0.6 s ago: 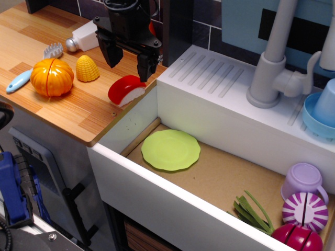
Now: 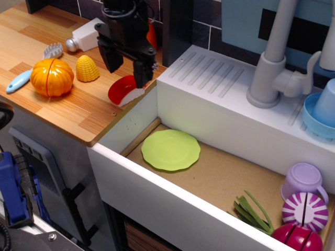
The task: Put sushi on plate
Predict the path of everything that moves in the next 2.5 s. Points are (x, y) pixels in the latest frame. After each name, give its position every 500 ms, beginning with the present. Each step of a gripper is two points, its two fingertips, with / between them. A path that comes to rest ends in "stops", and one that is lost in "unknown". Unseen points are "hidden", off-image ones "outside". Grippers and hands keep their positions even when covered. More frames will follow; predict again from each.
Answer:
red and white sushi: (127, 91) (127, 91) (128, 92) (132, 95) (155, 110) (176, 129)
black robot gripper: (114, 71)/(140, 87) (113, 72)/(138, 86) (122, 79)/(141, 91) (130, 85)/(147, 96) (154, 100)/(172, 111) (173, 119)/(192, 129)

